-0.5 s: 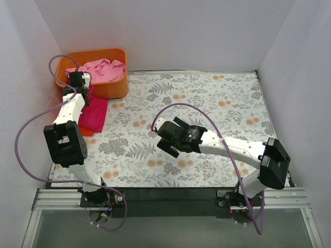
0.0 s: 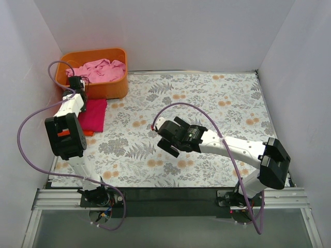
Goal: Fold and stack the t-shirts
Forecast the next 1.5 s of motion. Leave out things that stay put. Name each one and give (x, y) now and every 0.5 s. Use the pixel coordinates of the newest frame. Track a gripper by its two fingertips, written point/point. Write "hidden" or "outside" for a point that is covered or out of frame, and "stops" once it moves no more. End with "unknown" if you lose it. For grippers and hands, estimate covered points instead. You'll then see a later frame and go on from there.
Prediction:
robot's left gripper: (69, 112)/(78, 112) (56, 108)/(76, 104) (66, 89)/(85, 78) (84, 114)/(105, 108)
robot's right gripper: (175, 147)/(186, 131) (179, 143)/(192, 128) (210, 121)/(231, 118) (233, 115)/(257, 117)

